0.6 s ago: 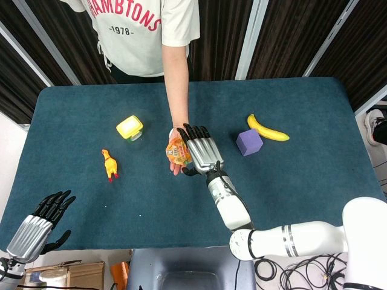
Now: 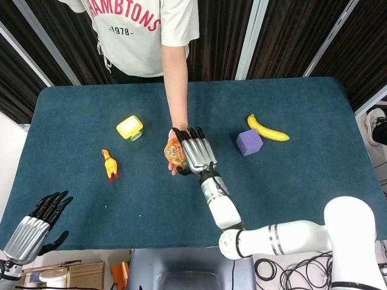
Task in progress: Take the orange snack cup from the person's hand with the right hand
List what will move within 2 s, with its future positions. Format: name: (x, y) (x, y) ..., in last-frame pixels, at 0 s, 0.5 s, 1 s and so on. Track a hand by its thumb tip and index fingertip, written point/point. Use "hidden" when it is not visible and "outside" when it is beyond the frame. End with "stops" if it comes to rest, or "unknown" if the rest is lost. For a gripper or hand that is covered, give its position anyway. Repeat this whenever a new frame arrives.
orange snack cup: (177, 152) (177, 148) (233, 174) (245, 192) (250, 196)
right robot hand: (178, 169)/(174, 128) (176, 163)/(174, 129) (232, 189)/(227, 155) (245, 206)/(239, 174) (254, 211)/(247, 177)

